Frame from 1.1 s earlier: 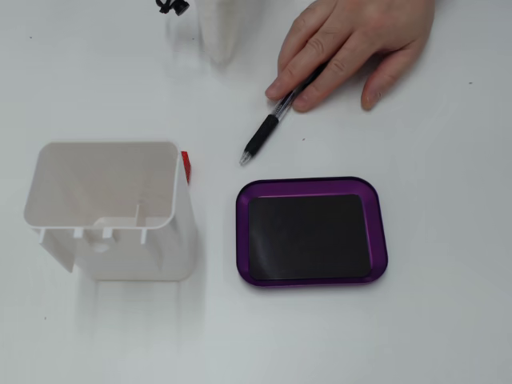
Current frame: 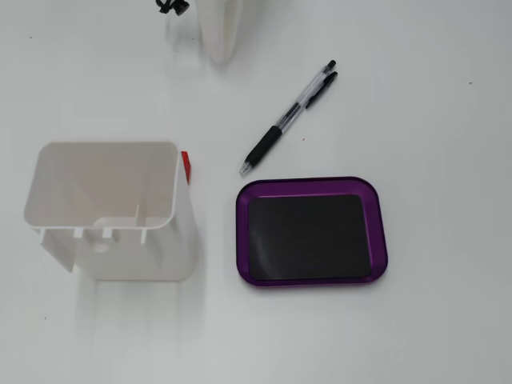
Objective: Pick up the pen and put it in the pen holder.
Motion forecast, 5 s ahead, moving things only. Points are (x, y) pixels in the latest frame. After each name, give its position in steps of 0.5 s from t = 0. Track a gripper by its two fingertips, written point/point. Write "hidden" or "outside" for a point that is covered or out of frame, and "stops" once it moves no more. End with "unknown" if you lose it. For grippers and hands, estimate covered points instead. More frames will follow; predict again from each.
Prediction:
black and clear pen: (288, 117) (288, 117) (288, 117) (288, 117) (288, 117) (287, 116) (283, 113) (279, 107) (236, 55) (189, 66) (159, 135)
white robot gripper: (217, 62)/(224, 60) (223, 27)/(230, 26) (278, 33)/(304, 40) (297, 68)/(334, 86) (269, 93)/(304, 123) (270, 100)/(300, 123) (277, 99)/(298, 112) (283, 97)/(296, 106) (239, 52)/(248, 53) (175, 72)/(196, 64) (138, 135)/(167, 127)

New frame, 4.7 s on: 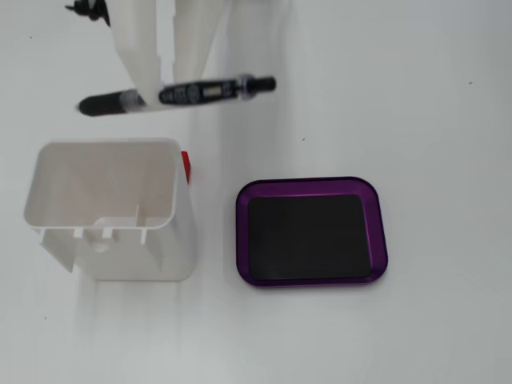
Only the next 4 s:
black and clear pen: (176, 95) (148, 161) (127, 215) (133, 217) stops
white robot gripper: (153, 104)/(182, 94) (127, 156)/(158, 149) (107, 198)/(138, 193) outside outside outside (222, 47)/(230, 46) (230, 64)/(237, 62) (230, 64)/(237, 62)

